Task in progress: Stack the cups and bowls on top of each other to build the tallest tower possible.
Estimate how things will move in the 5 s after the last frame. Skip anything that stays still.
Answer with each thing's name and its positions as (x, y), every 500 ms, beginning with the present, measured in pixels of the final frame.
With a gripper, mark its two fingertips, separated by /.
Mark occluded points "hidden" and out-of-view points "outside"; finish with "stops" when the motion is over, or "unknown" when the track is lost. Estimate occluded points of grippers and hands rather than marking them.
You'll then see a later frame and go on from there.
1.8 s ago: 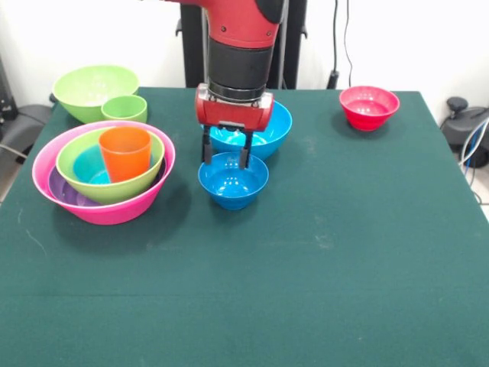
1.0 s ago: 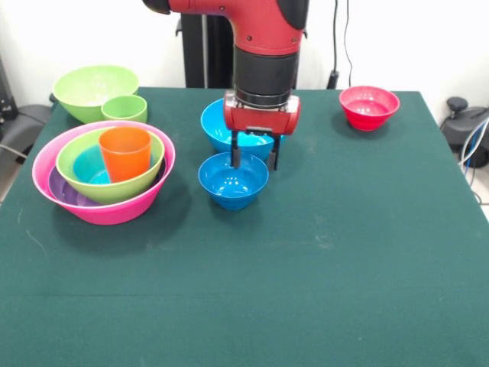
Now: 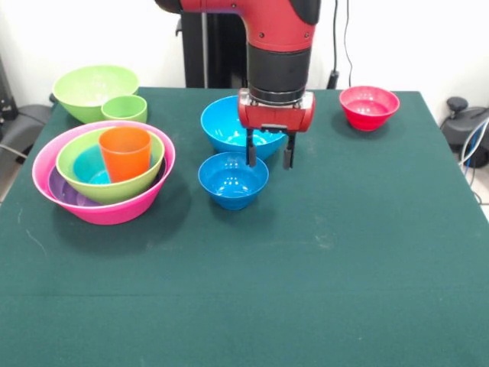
small dark blue bowl: (233, 180) (238, 180) (249, 178) (238, 179) (220, 181) (206, 178) (203, 170) (206, 156) (206, 138) (205, 118) (192, 87)
gripper: (288, 172)/(262, 170) (291, 180)/(266, 178) (284, 185)/(268, 183) (271, 184)/(267, 184) (250, 178)/(250, 178) (234, 163)/(234, 163) (231, 152)/(231, 152) (238, 141)/(238, 141) (242, 128)/(242, 128) (241, 110)/(241, 110) (223, 72)/(223, 72)

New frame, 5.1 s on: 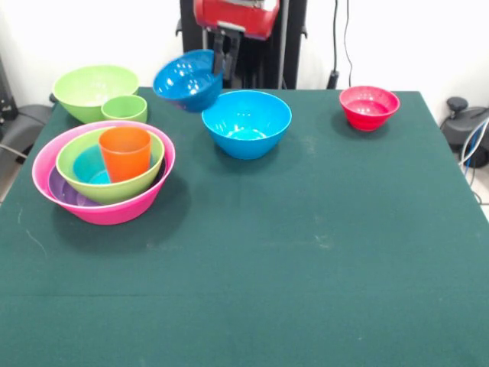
small dark blue bowl: (189, 80) (158, 53) (124, 50) (97, 50) (90, 65) (96, 88) (109, 107) (119, 118) (122, 122) (122, 124) (118, 119)
gripper: (227, 78)/(227, 78) (198, 47)/(198, 47) (166, 43)/(166, 43) (138, 42)/(138, 42) (130, 53)/(130, 53) (137, 79)/(137, 79) (149, 99)/(149, 99) (157, 110)/(157, 110) (163, 119)/(163, 119) (160, 122)/(160, 122) (155, 119)/(155, 119)

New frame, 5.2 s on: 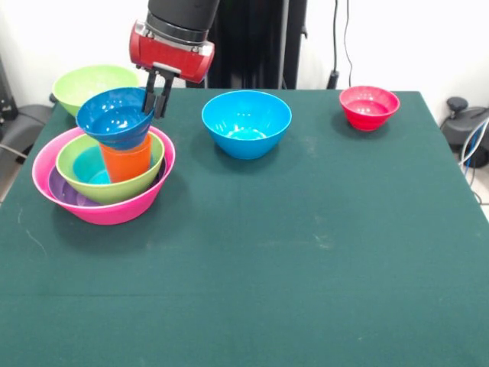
small dark blue bowl: (115, 117) (109, 108) (104, 110) (108, 115) (116, 118) (121, 118) (114, 113) (112, 113) (122, 118) (129, 120) (124, 120)
gripper: (156, 115)/(156, 115) (150, 106)/(150, 106) (140, 103)/(140, 103) (149, 118)/(149, 118) (159, 126)/(159, 126) (161, 121)/(161, 121) (154, 111)/(154, 111) (147, 105)/(147, 105) (162, 113)/(162, 113) (169, 116)/(169, 116) (180, 118)/(154, 113)

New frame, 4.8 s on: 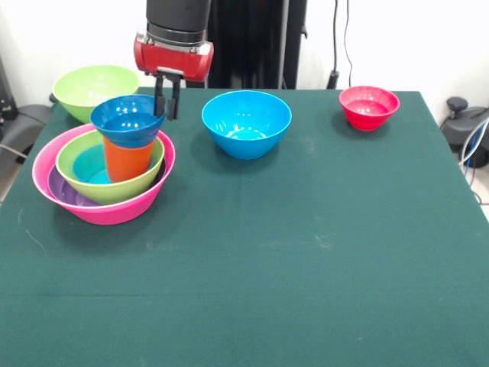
small dark blue bowl: (128, 120) (118, 119) stops
gripper: (169, 116)/(169, 116) (181, 118)/(154, 113) (190, 115)/(162, 109) (198, 111)/(170, 105) (204, 106)/(175, 101) (182, 93)/(152, 86) (148, 83)/(148, 83) (150, 83)/(150, 83) (164, 95)/(164, 95) (166, 100)/(166, 100) (167, 103)/(167, 103)

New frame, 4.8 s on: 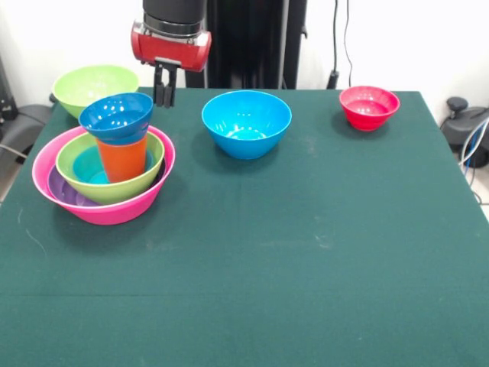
gripper: (167, 103)/(167, 103) (163, 101)/(163, 101) (143, 82)/(143, 82) (138, 77)/(138, 77) (144, 85)/(144, 85) (151, 92)/(151, 92) (157, 98)/(157, 98) (163, 103)/(163, 103) (169, 110)/(169, 110) (171, 113)/(171, 113) (146, 89)/(146, 89)

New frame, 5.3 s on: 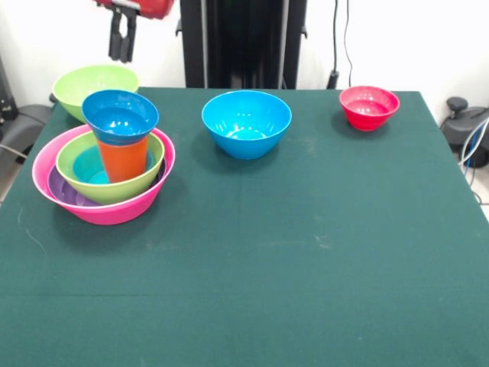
gripper: (126, 61)/(126, 61) (116, 52)/(116, 52) (130, 70)/(130, 70) (126, 74)/(126, 74) (116, 74)/(116, 74) (120, 82)/(120, 82) (127, 93)/(127, 93) (126, 99)/(126, 99) (118, 101)/(118, 101) (122, 115)/(122, 115) (125, 127)/(125, 127)

